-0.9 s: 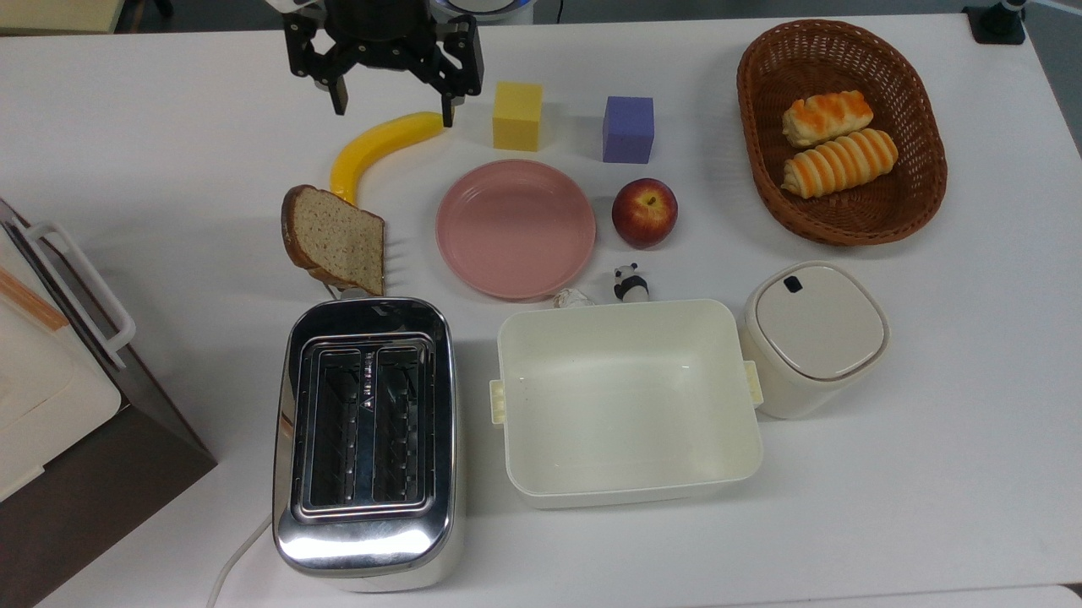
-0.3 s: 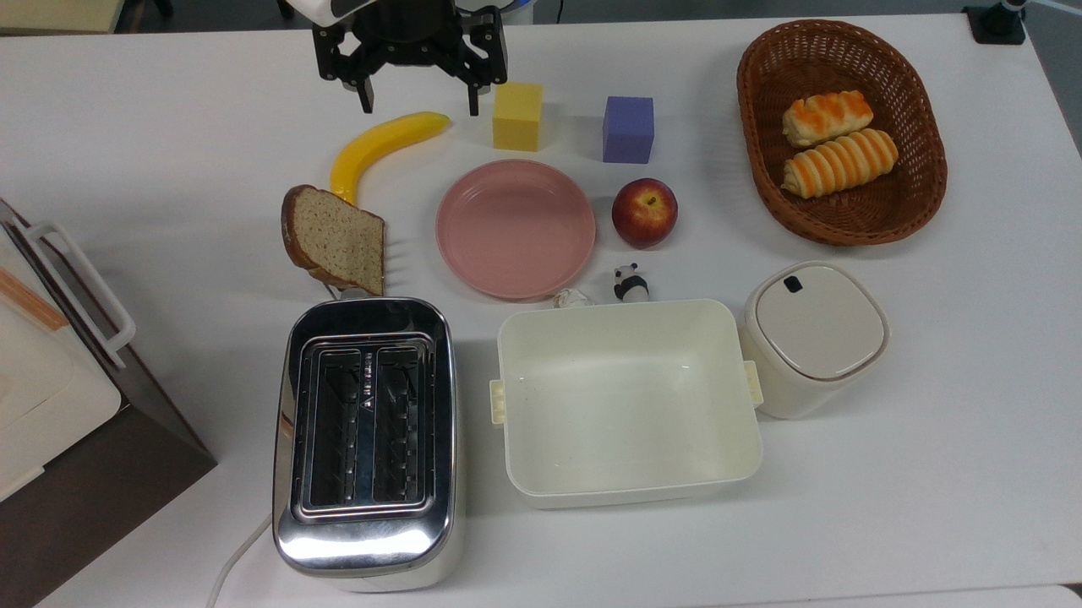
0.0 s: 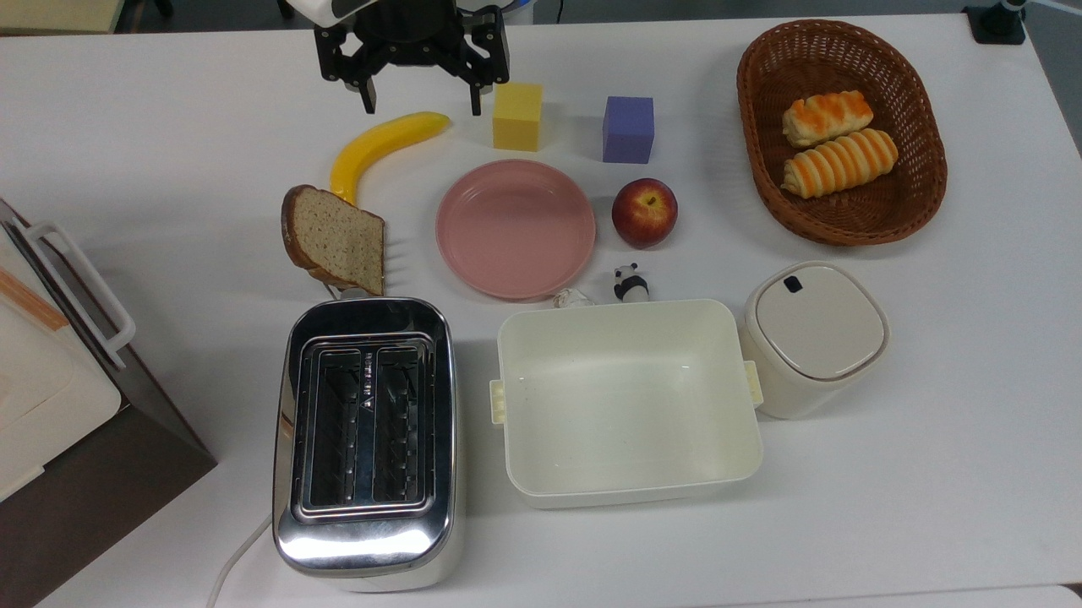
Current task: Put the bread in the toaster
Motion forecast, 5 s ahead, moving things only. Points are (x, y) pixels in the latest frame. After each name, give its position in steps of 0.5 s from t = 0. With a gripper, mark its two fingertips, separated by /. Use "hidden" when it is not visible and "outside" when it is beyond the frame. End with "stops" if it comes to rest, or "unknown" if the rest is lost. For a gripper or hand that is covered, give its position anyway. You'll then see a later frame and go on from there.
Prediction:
slice of bread: (336, 240) (336, 240) (336, 240) (336, 240) (331, 242) (324, 249) (305, 248) (290, 218) (295, 216) (342, 257) (368, 317)
wire toast rack: (353, 263) (353, 263) (353, 263) (353, 263) (351, 263) (341, 266) (318, 273) stops
gripper: (377, 105)/(474, 107) (339, 109)/(434, 107) (271, 130)/(363, 122) (233, 178)/(319, 171) (244, 211)/(312, 203) (281, 225)/(306, 222) (282, 213)/(296, 212) (273, 174)/(285, 173) (279, 157)/(292, 158) (328, 195)/(343, 195) (355, 255)/(370, 256)

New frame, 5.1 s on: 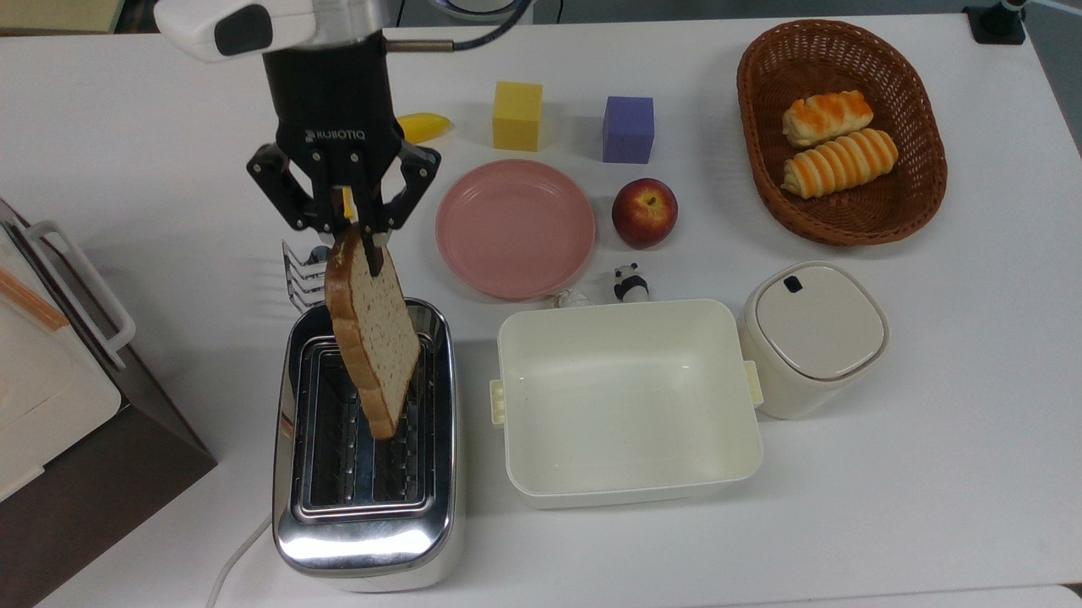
slice of bread: (372, 331) (390, 368) (388, 377) (370, 378) (341, 373) (360, 374) (376, 369) (381, 369) (396, 403) (407, 431) (407, 431)
gripper: (356, 271)/(371, 271) (373, 312)/(387, 312) (370, 321)/(384, 322) (350, 321)/(364, 322) (326, 317)/(340, 319) (349, 320)/(363, 321) (362, 315)/(376, 316) (371, 313)/(385, 314) (365, 321)/(415, 324) (348, 315)/(433, 320) (349, 260)/(447, 264)

